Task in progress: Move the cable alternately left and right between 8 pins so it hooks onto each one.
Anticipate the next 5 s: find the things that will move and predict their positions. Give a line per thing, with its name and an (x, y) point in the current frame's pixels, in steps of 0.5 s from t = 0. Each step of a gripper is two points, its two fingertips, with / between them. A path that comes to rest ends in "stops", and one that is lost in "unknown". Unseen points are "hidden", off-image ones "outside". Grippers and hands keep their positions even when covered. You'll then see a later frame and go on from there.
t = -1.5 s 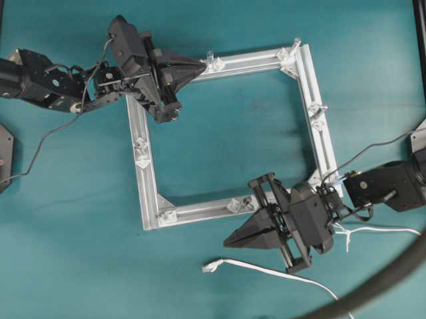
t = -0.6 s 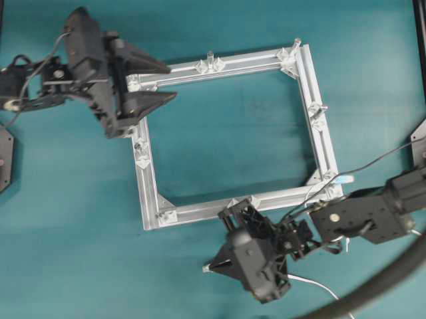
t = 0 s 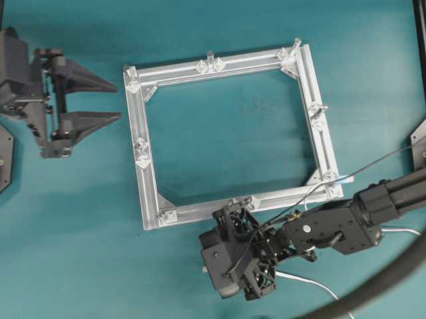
white cable: (342, 265) (345, 265) (347, 264) (350, 261) (354, 256) (350, 252) (345, 249) (337, 245) (324, 243) (310, 240) (301, 234)
robot's left gripper: (110, 78)/(115, 119) (78, 79)/(82, 120) (59, 80)/(63, 123) (48, 80)/(51, 123) (44, 84)/(47, 126) (34, 89)/(36, 131) stops
robot's right gripper: (216, 277)/(205, 247) (214, 277)/(207, 260) (216, 273)/(213, 263) (261, 235)/(263, 224) (256, 185)/(262, 177) (230, 162)/(236, 153) (206, 176)/(208, 165) (202, 220)/(202, 209) (190, 273)/(188, 262) (155, 265)/(156, 254) (120, 239)/(124, 228)

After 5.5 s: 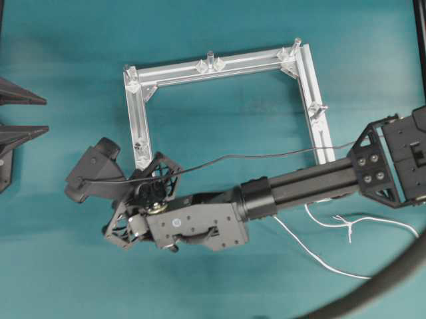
white cable: (292, 228) (283, 220) (274, 212) (264, 204) (252, 196) (238, 187) (235, 185) (233, 182) (227, 176) (222, 171) (216, 162)
robot's right gripper: (125, 191)/(131, 182) (153, 156)/(160, 148) (157, 132)/(163, 124) (136, 118)/(140, 108) (110, 94)/(113, 84) (101, 50)/(107, 42) (113, 35)/(120, 28) (130, 50)/(137, 43) (141, 88)/(147, 80) (151, 107)/(156, 98) (188, 105)/(193, 96)

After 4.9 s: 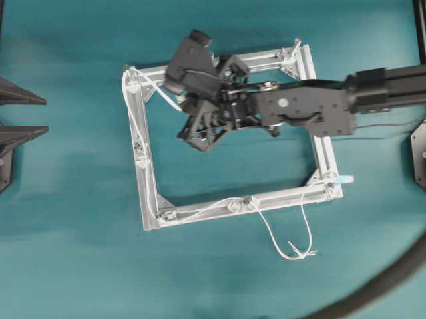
white cable: (217, 164) (212, 155) (207, 147) (205, 140) (206, 135) stops
robot's right gripper: (179, 107)/(184, 98) (218, 93)/(224, 84) (265, 77)/(272, 69) (294, 62)/(301, 53) (308, 25)/(314, 15) (308, 36)/(314, 27) (307, 43)/(313, 35) (306, 68)/(312, 65) (302, 78)/(307, 74) (295, 84)/(317, 69) (300, 81)/(319, 64)

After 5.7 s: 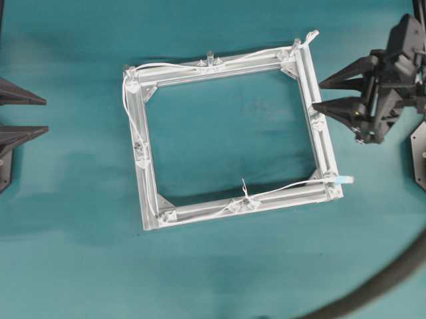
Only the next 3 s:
robot's right gripper: (312, 109)/(321, 83) (320, 117)/(327, 89) stops

